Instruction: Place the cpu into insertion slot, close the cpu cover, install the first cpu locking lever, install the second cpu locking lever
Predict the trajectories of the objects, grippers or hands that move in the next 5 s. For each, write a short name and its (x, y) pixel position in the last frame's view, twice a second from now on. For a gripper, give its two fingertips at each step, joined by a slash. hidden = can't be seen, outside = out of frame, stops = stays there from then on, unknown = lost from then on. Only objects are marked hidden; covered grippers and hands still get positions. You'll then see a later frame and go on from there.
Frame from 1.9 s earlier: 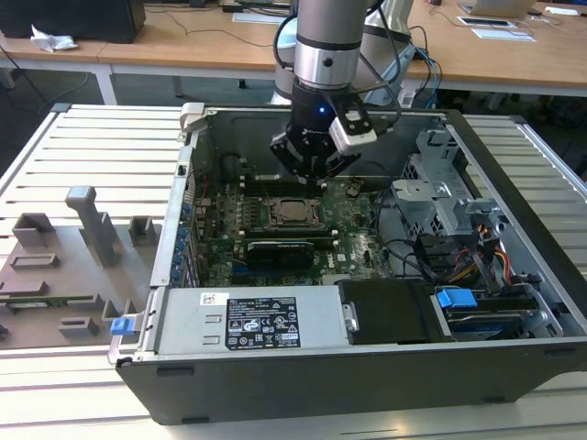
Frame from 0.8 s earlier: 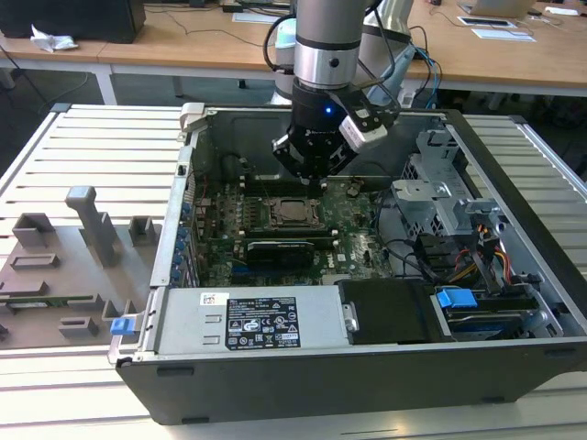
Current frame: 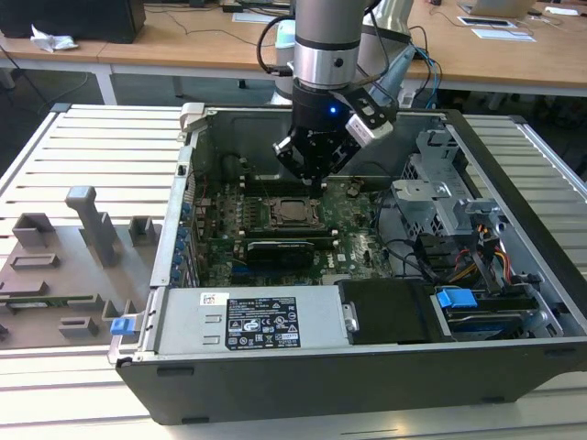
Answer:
gripper: (313, 197)/(313, 197) (314, 197)/(314, 197) (314, 195)/(314, 195) (313, 189)/(313, 189) (305, 190)/(305, 190) (304, 190)/(304, 190) (304, 190)/(304, 190) (304, 191)/(304, 191) (304, 192)/(304, 192) (304, 192)/(303, 192) (294, 192)/(294, 192)

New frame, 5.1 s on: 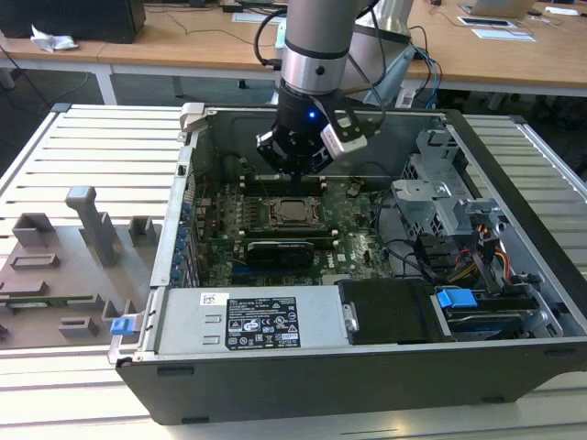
gripper: (292, 192)/(292, 192) (280, 192)/(280, 192) (273, 192)/(273, 192) (268, 192)/(268, 192) (262, 189)/(262, 189) (256, 186)/(256, 186) (252, 182)/(251, 182) (249, 178)/(249, 178) (251, 174)/(250, 174) (261, 174)/(260, 174) (268, 174)/(268, 174)

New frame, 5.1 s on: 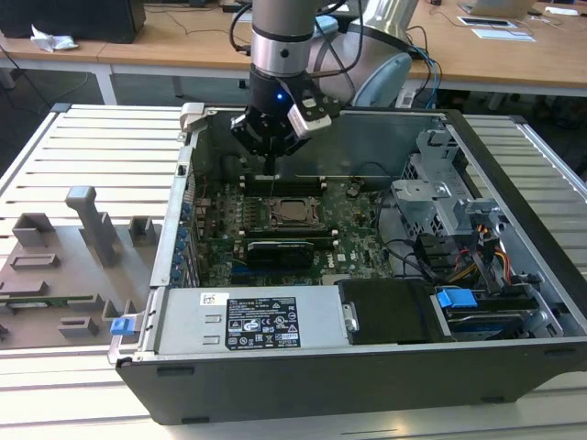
metal CPU locking lever: (272, 185) (289, 190) stops
gripper: (269, 174)/(269, 174) (273, 174)/(273, 174) (273, 174)/(273, 174) (273, 176)/(273, 176) (273, 178)/(273, 178) (273, 182)/(273, 182) (273, 184)/(273, 184) (274, 187)/(273, 187) (277, 188)/(277, 188) (282, 189)/(281, 189) (285, 190)/(285, 190)

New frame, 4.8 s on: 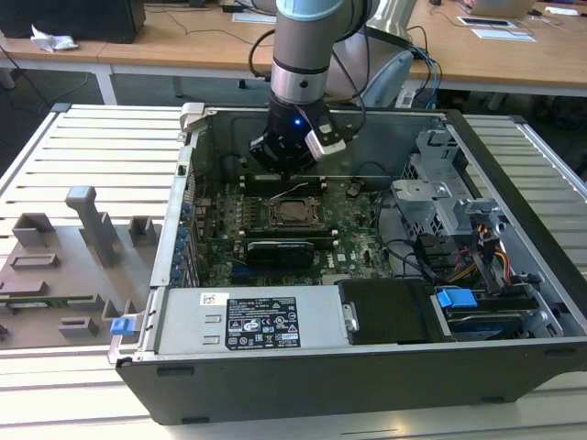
gripper: (284, 190)/(284, 190) (288, 191)/(287, 191) (292, 193)/(291, 193) (294, 195)/(294, 195) (295, 195)/(294, 195) (295, 196)/(295, 196) (298, 196)/(298, 196) (302, 195)/(302, 195) (303, 192)/(302, 192) (303, 195)/(302, 195) (304, 205)/(304, 205)

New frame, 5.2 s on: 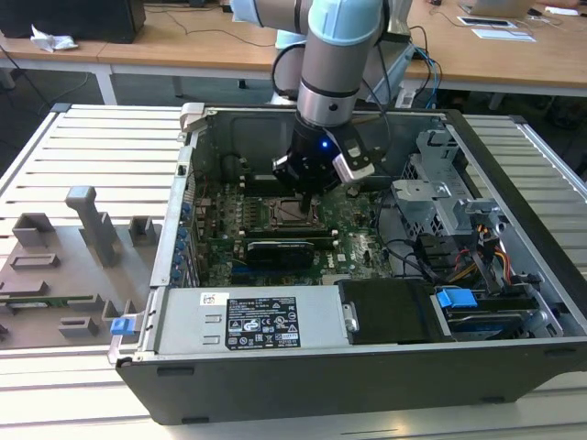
gripper: (304, 209)/(304, 209) (305, 208)/(304, 208) (306, 197)/(306, 197) (308, 186)/(307, 186) (308, 182)/(308, 182) (308, 182)/(308, 182) (308, 182)/(308, 182) (309, 184)/(308, 184) (310, 194)/(309, 194) (309, 203)/(309, 203) (309, 211)/(308, 211)

